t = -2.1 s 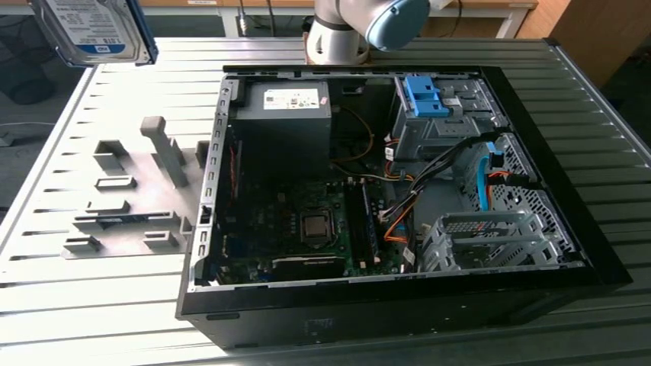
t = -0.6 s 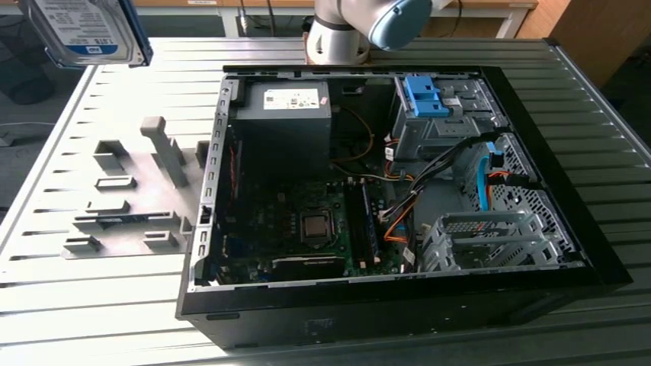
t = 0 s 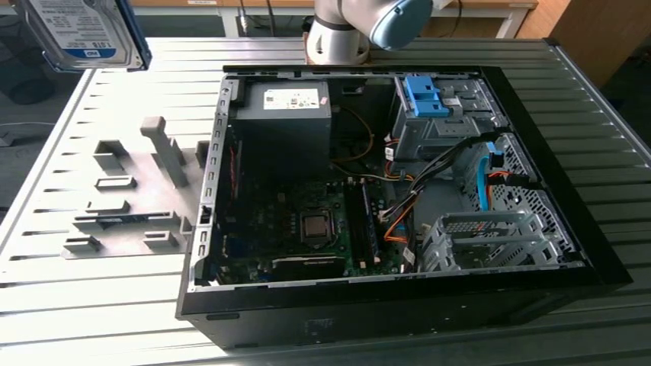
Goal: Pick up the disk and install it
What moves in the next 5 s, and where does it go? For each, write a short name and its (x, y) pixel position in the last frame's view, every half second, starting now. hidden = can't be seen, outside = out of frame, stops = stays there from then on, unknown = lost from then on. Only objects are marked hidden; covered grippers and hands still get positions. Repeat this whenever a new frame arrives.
hard disk in blue caddy: (81, 16) (84, 16) (87, 16) (91, 16) (92, 16) (93, 16) (94, 16) (96, 16) (97, 16) stops

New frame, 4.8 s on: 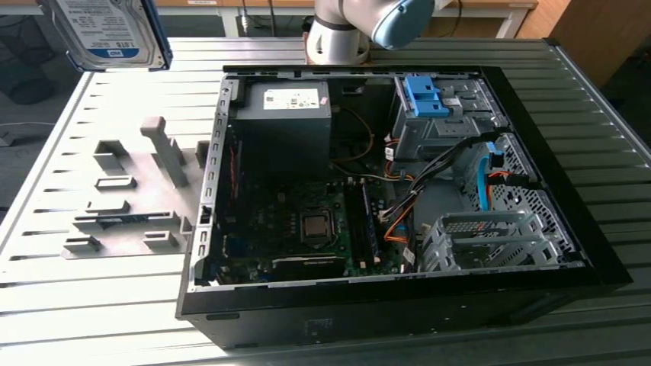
hard disk in blue caddy: (102, 16) (102, 16) (107, 16) (116, 16) (122, 16) (126, 16) (130, 16) (133, 16) stops

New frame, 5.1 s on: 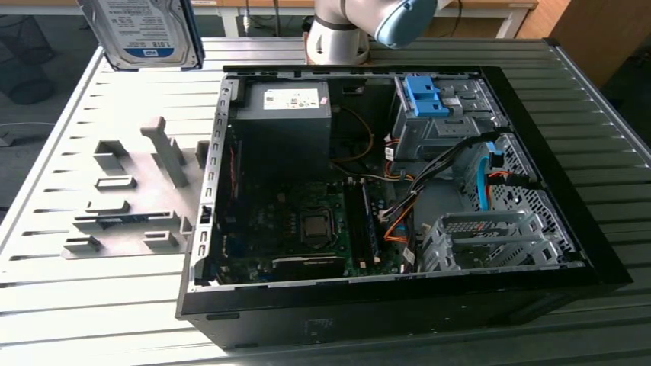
hard disk in blue caddy: (137, 16) (139, 16) (140, 16) (141, 16) (142, 16) (143, 16) (144, 16) (146, 16) (147, 17) stops

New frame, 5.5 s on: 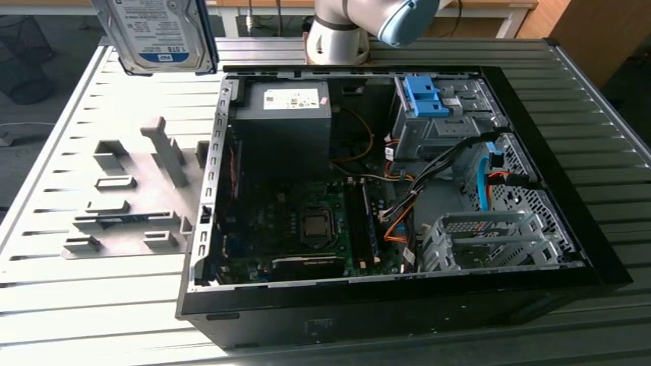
hard disk in blue caddy: (153, 19) (156, 19) (162, 19) (171, 19) (179, 19) (184, 19) (185, 19) (184, 20) (184, 21) (185, 22) (193, 22)

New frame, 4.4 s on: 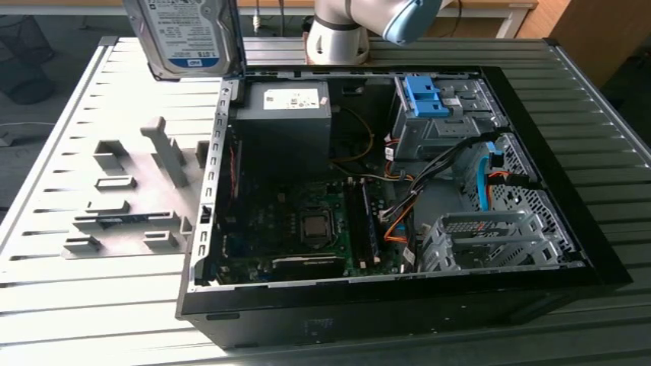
hard disk in blue caddy: (183, 22) (191, 22) (200, 22) (208, 22) (216, 22) (220, 22) (220, 22) (219, 24) (219, 26) (220, 26) (225, 26)

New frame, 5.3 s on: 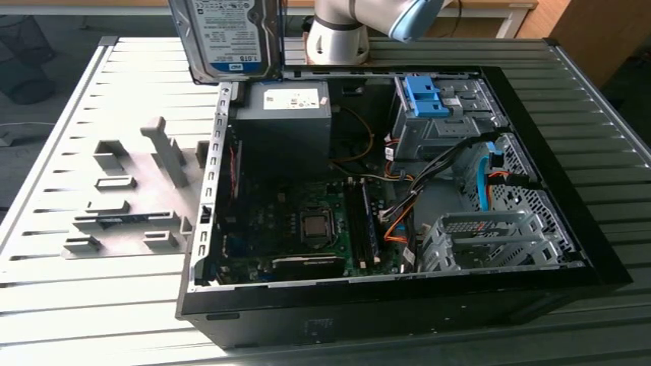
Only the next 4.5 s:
hard disk in blue caddy: (228, 26) (234, 26) (241, 26) (244, 26) (246, 26) (246, 26) (246, 27) (247, 28) (257, 28) (262, 28)

